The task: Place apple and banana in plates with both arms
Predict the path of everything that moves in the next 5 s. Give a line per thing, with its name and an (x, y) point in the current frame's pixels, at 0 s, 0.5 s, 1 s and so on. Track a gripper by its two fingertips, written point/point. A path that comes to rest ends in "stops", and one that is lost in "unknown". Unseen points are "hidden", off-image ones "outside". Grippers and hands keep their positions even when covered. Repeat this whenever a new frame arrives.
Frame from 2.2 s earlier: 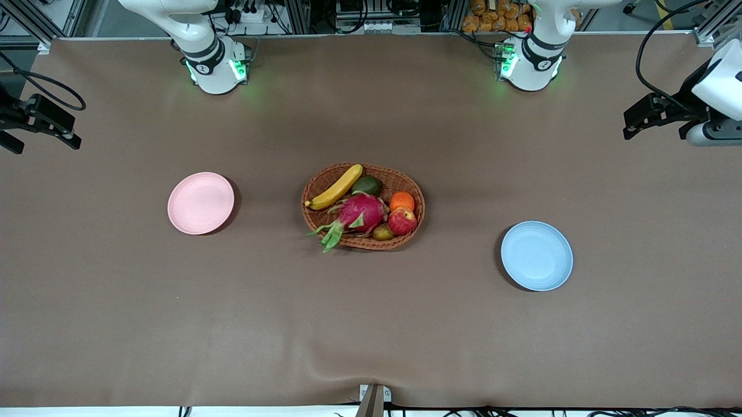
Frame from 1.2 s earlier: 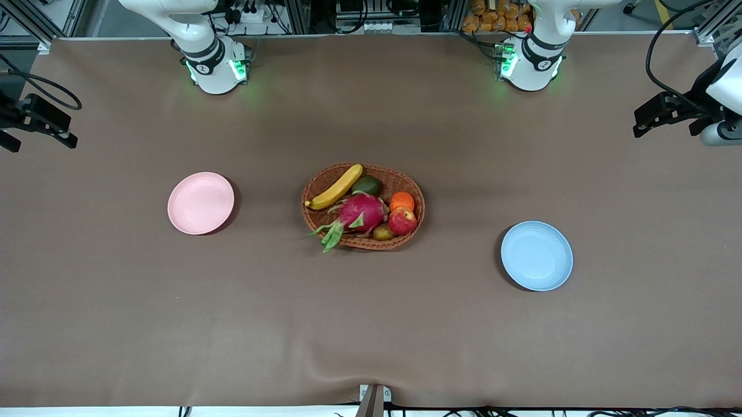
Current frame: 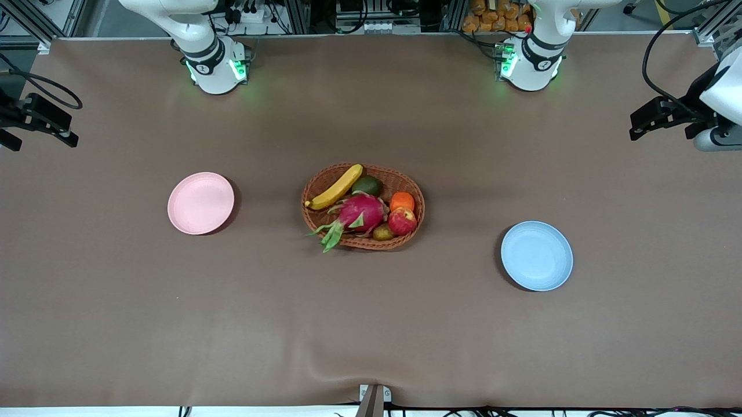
robot's left gripper: (634, 136)/(685, 134) (637, 136)/(688, 134) (638, 136)/(689, 133) (637, 136)/(687, 133) (637, 136)/(687, 133) (636, 137)/(686, 134) (630, 138)/(680, 136) (598, 159)/(644, 159) (526, 187)/(567, 184) (454, 205)/(491, 197) (427, 214)/(460, 203)

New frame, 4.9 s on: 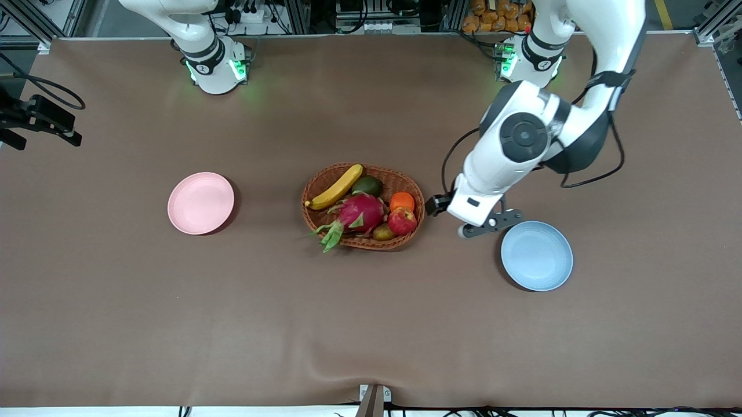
red apple: (402, 221) (402, 221) (402, 221) (402, 221) hidden hidden hidden (441, 228) (490, 233) (545, 239) (560, 249)
robot's left gripper: (435, 213)/(470, 202) (406, 219)/(437, 206) (395, 227)/(423, 213) (390, 229)/(417, 216) (390, 228)/(415, 216) (391, 229)/(413, 218) (404, 231)/(427, 219) (430, 236)/(453, 222) (480, 240)/(506, 227) (539, 246)/(566, 237) (546, 254)/(572, 247)

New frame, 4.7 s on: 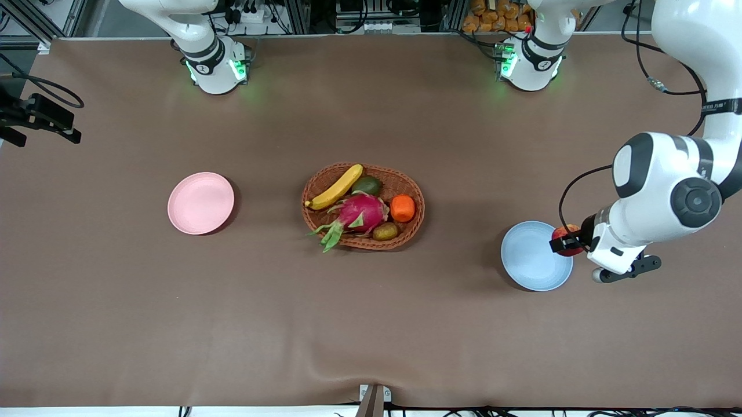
red apple: (567, 241) (554, 256) (546, 258) (539, 258) (534, 259) stops
yellow banana: (336, 188) (336, 188) (336, 188) (336, 188) (336, 188) (336, 188) (336, 188) (336, 188) (336, 188) (336, 185) (312, 178)
robot's left gripper: (555, 247)/(583, 239) (543, 262)/(570, 256) (537, 263)/(564, 260) (533, 261)/(560, 259) (539, 264)/(573, 260) (561, 254)/(600, 248) (579, 227)/(621, 219) (605, 176)/(653, 170) (635, 152)/(684, 147) (638, 144)/(688, 140) (633, 142)/(683, 138)
robot's right gripper: (25, 140)/(76, 137) (25, 139)/(76, 137) (31, 142)/(81, 139) (106, 168)/(150, 161) (204, 181)/(238, 191) (271, 193)/(294, 213) (298, 200)/(312, 213) (300, 202)/(310, 211) (304, 198)/(314, 206) (309, 201)/(312, 204) (297, 189)/(300, 192)

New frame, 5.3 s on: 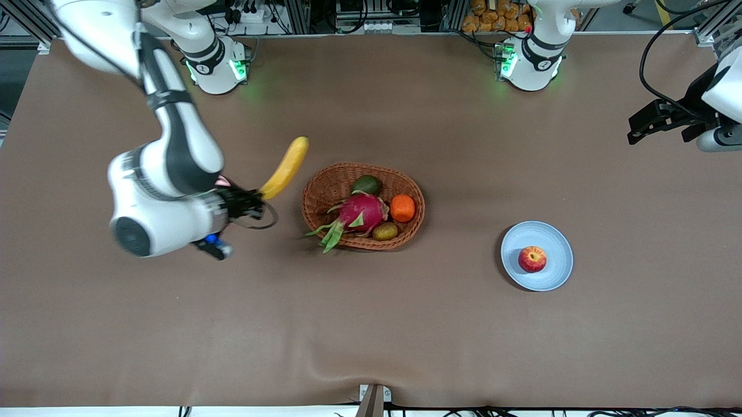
yellow banana: (284, 170) (221, 181) (204, 192) (208, 197) stops
robot's left gripper: (632, 140)/(682, 137) (631, 136)/(681, 133) (631, 134)/(681, 131) (630, 134)/(679, 131) (618, 130)/(668, 129) (617, 130)/(667, 129) (610, 126)/(660, 126) (608, 118)/(658, 117) (623, 119)/(673, 117) stops
robot's right gripper: (257, 191)/(262, 194) (177, 208)/(182, 208) (185, 219)/(190, 219) (185, 220)/(190, 220) (174, 222)/(198, 224) (136, 233)/(173, 232) (53, 166)/(100, 158) (34, 126)/(88, 118) (40, 118)/(94, 111) (17, 125)/(72, 120) (17, 125)/(73, 120)

